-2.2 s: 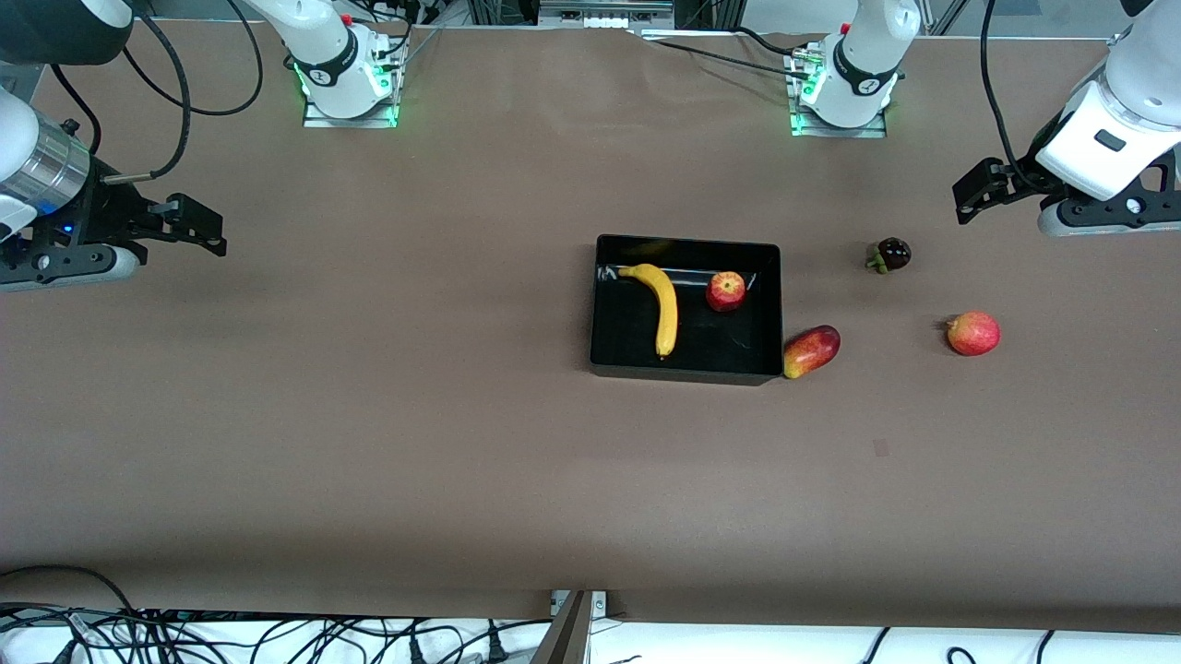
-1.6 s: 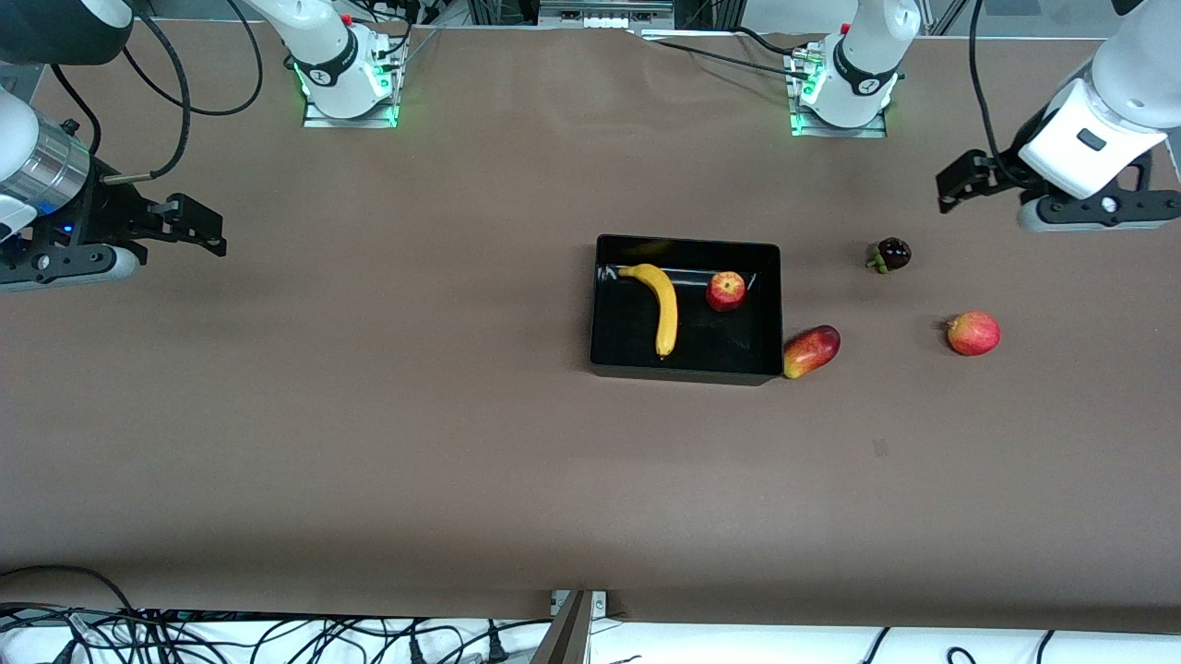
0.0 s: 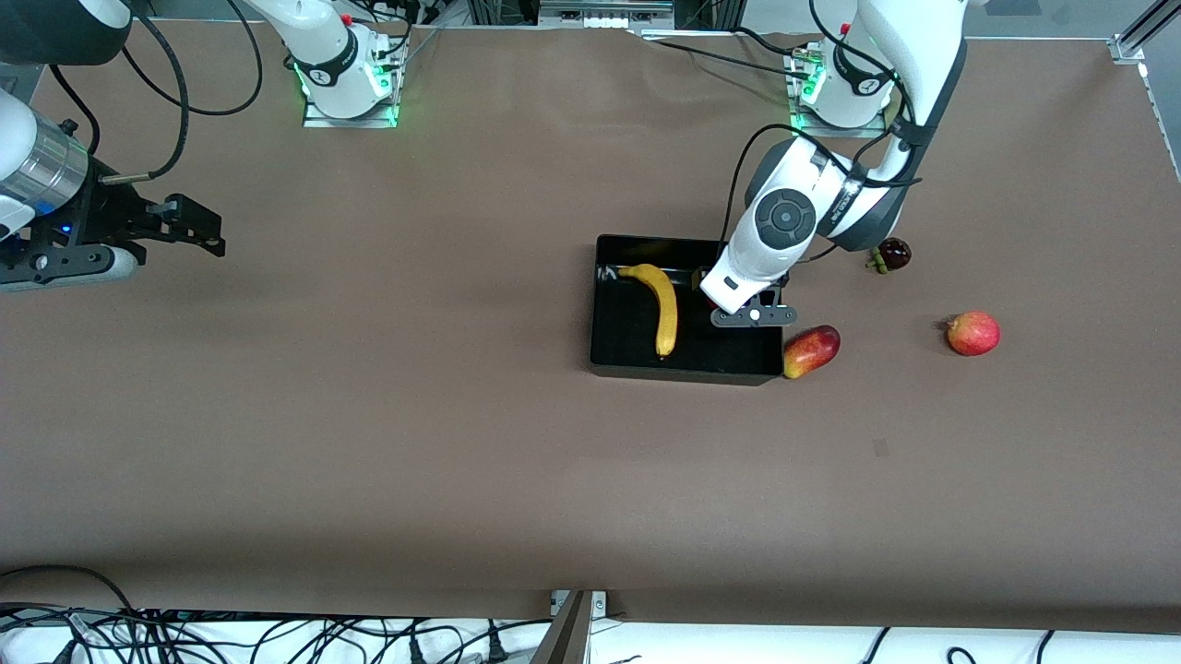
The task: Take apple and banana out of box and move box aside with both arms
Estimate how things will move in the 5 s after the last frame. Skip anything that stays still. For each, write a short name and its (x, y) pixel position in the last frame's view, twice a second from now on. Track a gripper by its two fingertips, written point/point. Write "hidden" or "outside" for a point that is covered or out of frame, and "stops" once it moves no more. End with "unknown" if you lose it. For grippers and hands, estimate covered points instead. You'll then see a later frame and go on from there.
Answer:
red apple: hidden hidden hidden hidden (865, 277) (836, 273) (836, 273) hidden (836, 273) stops
robot's left gripper: (708, 289)/(756, 287) (701, 294)/(748, 293) (706, 295)/(740, 295) (728, 285)/(765, 283) (842, 279)/(880, 281) (818, 275)/(852, 279) (814, 279)/(862, 286) (751, 278)/(806, 283) (644, 296)/(691, 300) (631, 307)/(675, 312) (644, 313)/(661, 314)

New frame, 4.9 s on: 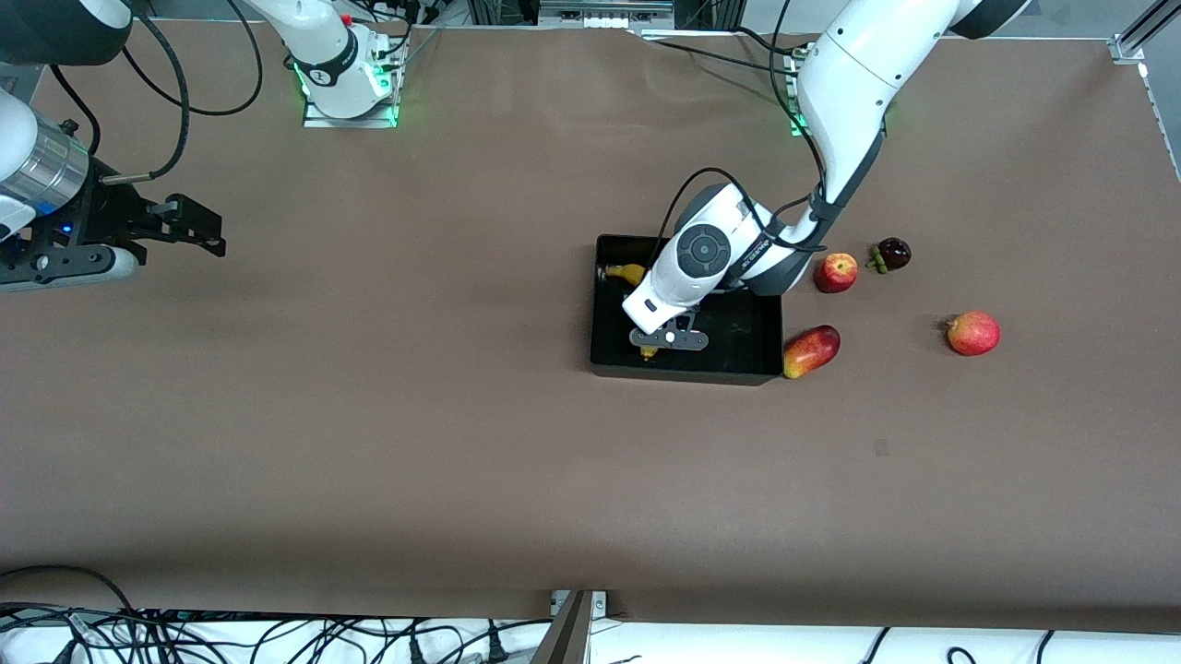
yellow banana: (648, 306) (750, 309) (851, 311) (879, 323) (885, 338) (890, 353) stops
black box: (687, 308) (687, 308) (687, 308) (687, 308) (687, 308) (687, 308) (687, 308) (684, 308) (673, 311) (646, 324) (558, 347)
robot's left gripper: (640, 312)/(663, 313) (677, 302)/(695, 302) (825, 313)/(846, 316) (905, 362)/(923, 368) (886, 366)/(928, 382) (949, 307)/(1016, 325) (990, 256)/(1069, 267) (1001, 249)/(1079, 249) (986, 237)/(1063, 238) stops
robot's right gripper: (148, 257)/(219, 249) (152, 257)/(223, 249) (165, 269)/(235, 260) (210, 271)/(279, 257) (330, 279)/(394, 267) (485, 294)/(541, 294) (565, 281)/(614, 286) (570, 290)/(609, 295) (587, 296)/(589, 297) (569, 306)/(570, 306) (454, 343)/(456, 343)

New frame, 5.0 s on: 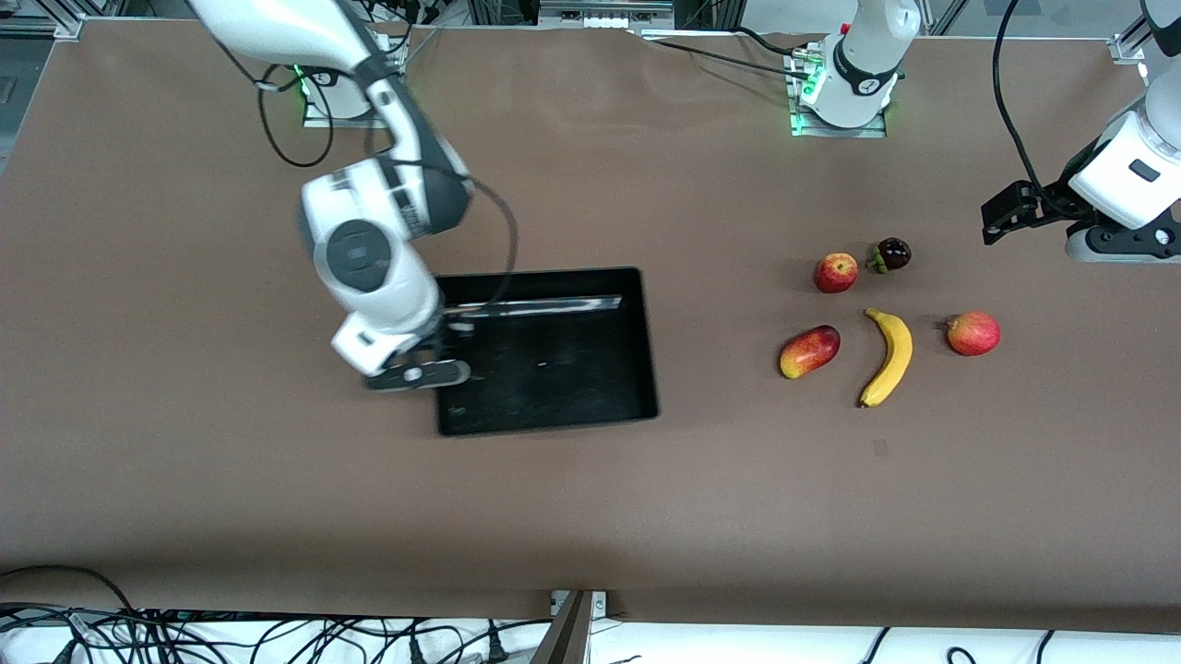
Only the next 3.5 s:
black box: (546, 350) (412, 362) (340, 350) (341, 348) stops
robot's right gripper: (440, 347)/(442, 347) (310, 354)/(312, 354) (254, 345)/(256, 345) (263, 339)/(265, 339) (247, 343)/(276, 341) (190, 312)/(250, 304) (143, 257)/(211, 246) (136, 258)/(206, 248)

